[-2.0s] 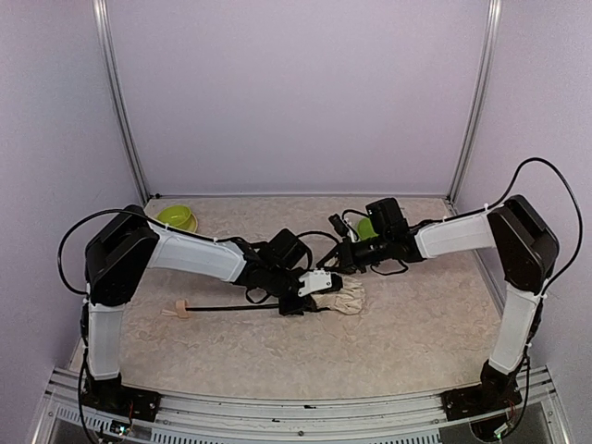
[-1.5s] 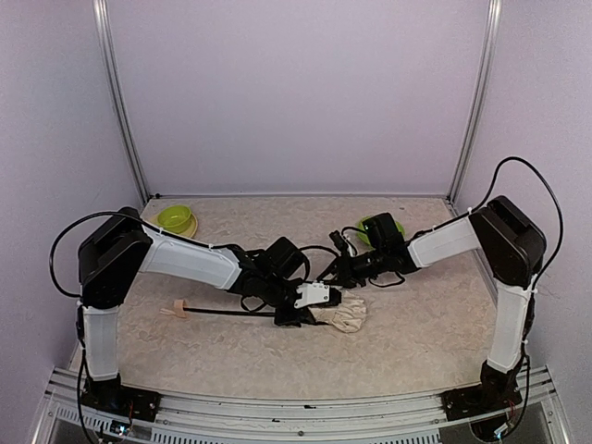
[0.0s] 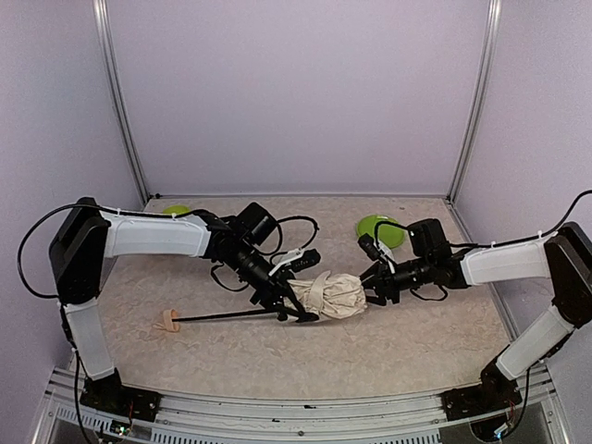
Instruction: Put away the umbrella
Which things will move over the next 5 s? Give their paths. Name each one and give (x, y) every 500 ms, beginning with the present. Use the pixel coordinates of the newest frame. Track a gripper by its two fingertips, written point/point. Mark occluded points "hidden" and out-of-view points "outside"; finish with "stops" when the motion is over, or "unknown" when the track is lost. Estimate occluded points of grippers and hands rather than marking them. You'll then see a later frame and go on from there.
beige folding umbrella: (280, 304) (271, 285) (261, 266) (251, 231) (257, 210) (263, 208) (264, 205) (264, 204) (256, 229) (263, 256) (264, 286)
robot's left gripper: (305, 309)/(304, 314) (303, 292)/(302, 297) (283, 282)/(284, 291) (248, 233)/(247, 240) (277, 166)/(283, 176) (288, 188)/(293, 198) (290, 189)/(295, 198) (286, 182)/(291, 191) (276, 209)/(281, 215) (285, 238)/(289, 242) (282, 280)/(287, 282)
robot's right gripper: (350, 295)/(353, 285) (338, 298)/(338, 284) (359, 271)/(368, 261) (359, 244)/(367, 231) (359, 244)/(367, 231) (325, 263)/(328, 241) (295, 265)/(297, 251) (290, 265)/(290, 263) (323, 266)/(323, 266) (341, 286)/(341, 286) (360, 304)/(360, 304)

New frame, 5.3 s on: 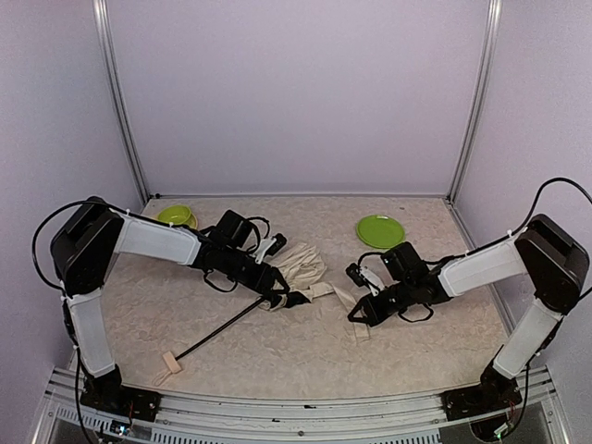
beige folding umbrella: (265, 301) (273, 301) (284, 301) (281, 293) (288, 280) (290, 273) (289, 268) (286, 278) (291, 293) (306, 311) (285, 244)
robot's left gripper: (276, 285)/(288, 290) (288, 273)/(307, 285) (300, 288)/(317, 307) (300, 297)/(304, 301) (303, 258)/(303, 265) (315, 286)/(317, 293) (305, 265)/(308, 271) (301, 277)/(304, 284) (305, 291)/(305, 300) (306, 315)/(304, 324) (317, 296)/(315, 307)
robot's right gripper: (351, 317)/(351, 317) (346, 336)/(346, 336) (348, 341)/(348, 341) (365, 334)/(365, 334) (377, 293)/(377, 293) (335, 164)/(335, 164) (366, 236)/(366, 236) (374, 257)/(374, 257) (391, 200)/(391, 200) (367, 204)/(367, 204) (375, 189)/(375, 189)

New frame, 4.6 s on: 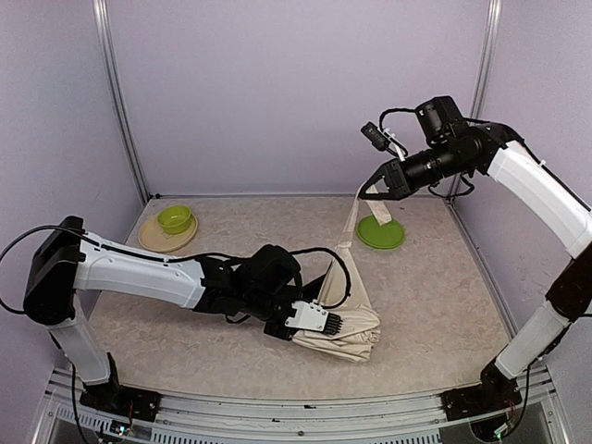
beige folding umbrella: (310, 314) (278, 223) (256, 193) (250, 211) (263, 212) (276, 196) (281, 170) (277, 155) (256, 155) (273, 201) (303, 249)
robot's left gripper: (316, 319)/(313, 328) (299, 240)/(300, 251) (252, 170)/(258, 176) (256, 205)/(261, 210) (280, 202)/(285, 210) (293, 176)/(298, 185) (292, 141)/(299, 152) (292, 143)/(299, 153) (283, 138)/(290, 148) (287, 231)/(291, 238) (326, 254)/(328, 264)
robot's right gripper: (361, 194)/(361, 194) (375, 220)/(375, 220) (320, 309)/(320, 309) (302, 281)/(302, 281) (340, 321)/(341, 320) (346, 270)/(351, 265) (321, 246)/(333, 230) (314, 249)/(327, 235) (317, 247)/(317, 247) (330, 200)/(330, 200) (363, 148)/(363, 148)

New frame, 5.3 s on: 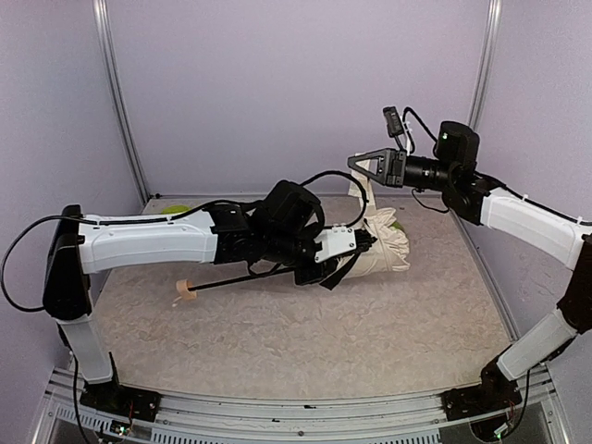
beige folding umbrella: (314, 253) (300, 277) (304, 259) (306, 256) (300, 252) (298, 233) (296, 216) (288, 212) (256, 209) (303, 282) (307, 301)
robot's left gripper: (340, 263)/(341, 273) (325, 284)/(325, 295) (326, 255)/(328, 264) (324, 251)/(326, 259) (315, 249)/(317, 257) (317, 219)/(318, 229) (313, 211)/(314, 222) (308, 206)/(310, 216) (264, 200)/(269, 205) (328, 296)/(328, 303) (326, 318)/(325, 326)
robot's right gripper: (350, 161)/(350, 161) (335, 221)/(335, 221) (341, 273)/(342, 274) (352, 278)/(353, 278) (369, 259)/(374, 252) (346, 292)/(352, 278) (337, 290)/(339, 283) (336, 297)/(336, 296) (305, 293)/(305, 293) (353, 196)/(353, 196) (350, 239)/(350, 239)

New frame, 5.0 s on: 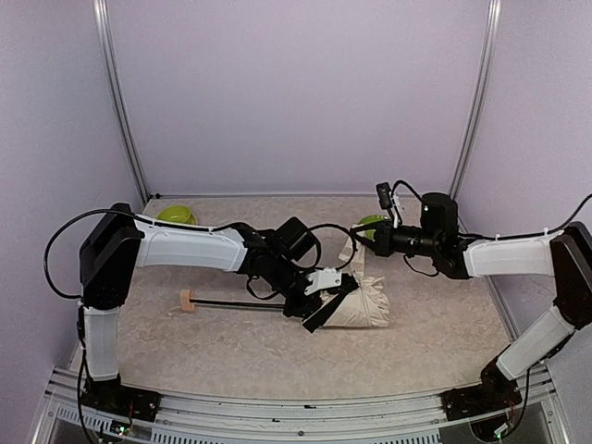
beige folding umbrella: (307, 300) (303, 318) (302, 319) (300, 321) (292, 319) (281, 318) (277, 320) (272, 313) (266, 311) (269, 290) (271, 263)
robot's left gripper: (327, 315)/(326, 323) (322, 322)/(322, 334) (306, 285)/(313, 322) (359, 264)/(367, 306) (332, 300)/(336, 335) (317, 305)/(317, 339) (313, 317)/(313, 337) (309, 317)/(309, 325) (299, 327)/(299, 336) (312, 273)/(312, 284) (305, 259)/(306, 270)
robot's right gripper: (353, 230)/(353, 230) (332, 283)/(332, 283) (335, 282)/(335, 282) (334, 281)/(334, 281) (332, 282)/(332, 282) (331, 281)/(331, 281) (328, 272)/(328, 272) (326, 268)/(326, 268) (349, 277)/(359, 274) (347, 288)/(351, 274) (347, 283)/(352, 264)

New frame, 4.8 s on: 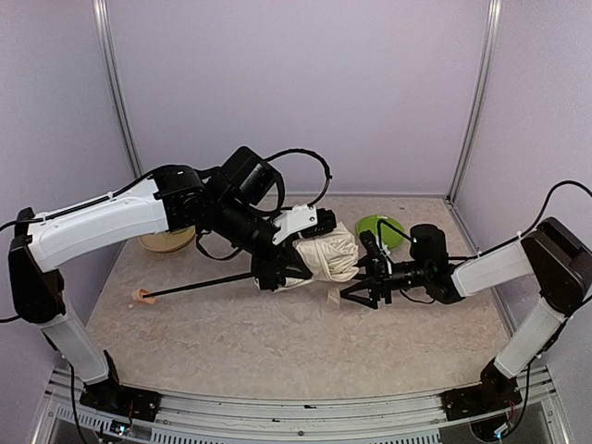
beige folding umbrella: (274, 268) (266, 255) (264, 245) (249, 238) (257, 286) (266, 299) (276, 310) (274, 316) (271, 318) (278, 316) (279, 319)
robot's left gripper: (308, 264)/(309, 275) (301, 251)/(303, 261) (299, 240)/(301, 251) (279, 224)/(282, 232) (295, 267)/(300, 272) (330, 321)/(332, 328) (331, 319)/(333, 327) (318, 317)/(320, 325) (316, 312)/(318, 321) (326, 312)/(328, 321) (323, 310)/(325, 328)
robot's right gripper: (342, 293)/(343, 274) (336, 297)/(340, 276) (324, 285)/(324, 284) (318, 283)/(318, 283) (294, 290)/(294, 290) (342, 290)/(342, 290) (357, 284)/(357, 284) (343, 286)/(343, 286) (337, 282)/(337, 282) (332, 282)/(332, 282) (329, 285)/(329, 285)

